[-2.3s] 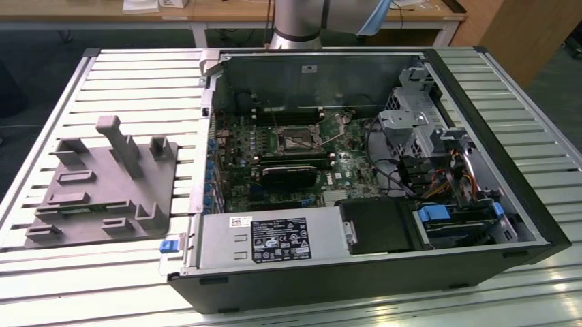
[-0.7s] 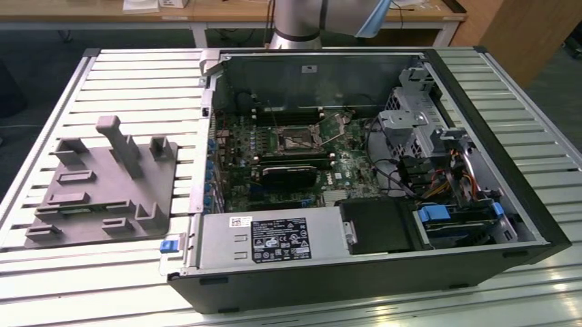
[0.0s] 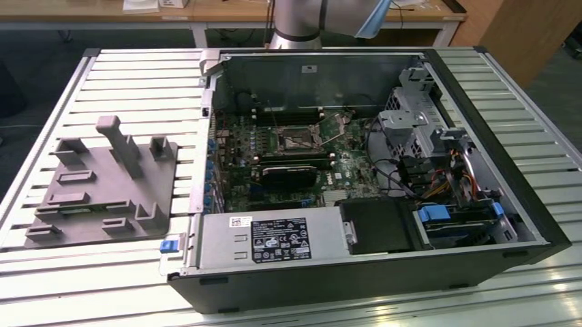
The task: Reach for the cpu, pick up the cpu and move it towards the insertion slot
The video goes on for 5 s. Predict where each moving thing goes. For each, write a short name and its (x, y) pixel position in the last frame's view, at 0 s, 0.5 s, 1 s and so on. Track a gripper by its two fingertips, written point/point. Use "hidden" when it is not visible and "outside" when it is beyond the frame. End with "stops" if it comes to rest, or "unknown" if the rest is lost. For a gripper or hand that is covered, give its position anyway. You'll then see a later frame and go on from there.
silver square CPU: hidden hidden hidden hidden hidden (346, 9) (342, 16) (338, 22) (335, 28) (332, 35) (330, 40)
gripper: outside outside outside outside/(336, 2) (367, 7)/(333, 9) (363, 13)/(330, 16) (360, 20)/(327, 22) (356, 26)/(324, 28) (353, 32)/(321, 34) (349, 38)/(318, 41) (348, 44)/(317, 47)

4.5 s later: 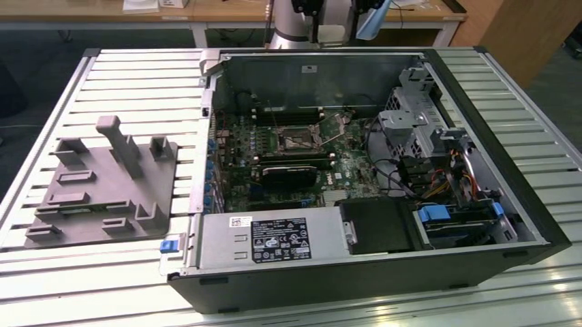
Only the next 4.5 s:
silver square CPU: (332, 35) (330, 40) (329, 45) (327, 51) (326, 54) (326, 57) (324, 62) (323, 66) (321, 68) (320, 70)
gripper: (349, 38)/(318, 41) (348, 44)/(317, 47) (346, 50)/(316, 53) (344, 56)/(314, 58) (343, 57)/(313, 59) (342, 61)/(313, 63) (341, 66)/(312, 68) (340, 70)/(311, 71) (338, 72)/(310, 73) (337, 75)/(309, 76)

